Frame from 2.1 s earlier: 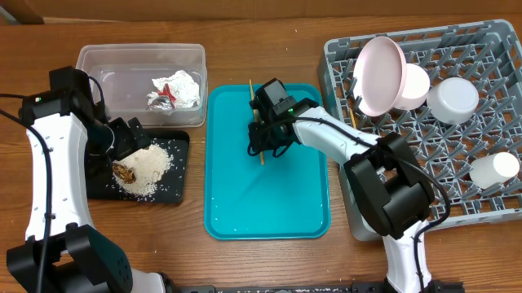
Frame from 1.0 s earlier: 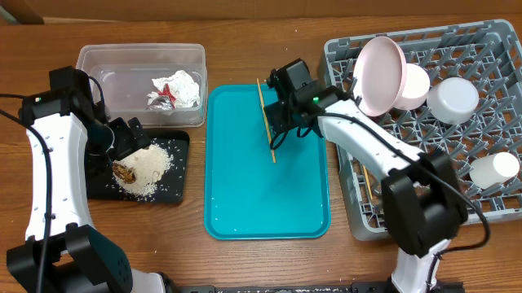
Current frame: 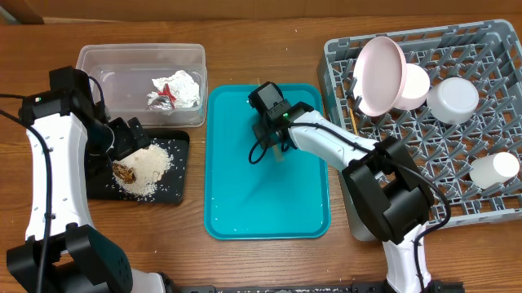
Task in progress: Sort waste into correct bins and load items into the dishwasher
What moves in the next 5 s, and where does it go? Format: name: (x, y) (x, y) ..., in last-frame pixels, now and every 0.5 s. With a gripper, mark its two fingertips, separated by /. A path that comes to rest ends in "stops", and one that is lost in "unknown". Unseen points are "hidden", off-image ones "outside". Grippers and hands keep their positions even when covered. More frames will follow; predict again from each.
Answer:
wooden chopstick: (269, 121) (289, 112) (321, 95) (347, 119) (356, 143) stops
robot's left gripper: (110, 171)/(147, 147) (110, 171)/(147, 147) (110, 171)/(147, 147) (110, 170)/(147, 147) (109, 169)/(147, 146) (142, 145)/(180, 131) (157, 168)/(200, 167) (142, 155)/(189, 156) (124, 171)/(174, 167) stops
robot's right gripper: (270, 132)/(273, 131) (277, 153)/(278, 152) (318, 107)/(318, 107) (359, 129)/(361, 129) (354, 138)/(362, 136) (347, 119)/(372, 120) (367, 137)/(403, 149) (388, 126)/(432, 131) (394, 161)/(442, 161) (393, 164)/(441, 165) (393, 169)/(442, 168)

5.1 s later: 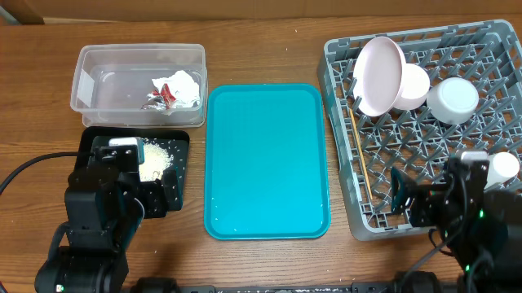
robot's left gripper: (124, 172)/(174, 168) (124, 172)/(175, 169) (124, 173)/(175, 169) (124, 172)/(175, 168) (124, 172)/(175, 168) (124, 172)/(175, 168) (122, 173)/(173, 169) (131, 167)/(178, 163) (137, 166)/(180, 163) (144, 174)/(185, 170) (144, 174)/(185, 170)
robot's right gripper: (392, 171)/(441, 169) (383, 163)/(432, 154) (377, 163)/(423, 154) (369, 169)/(412, 161) stops

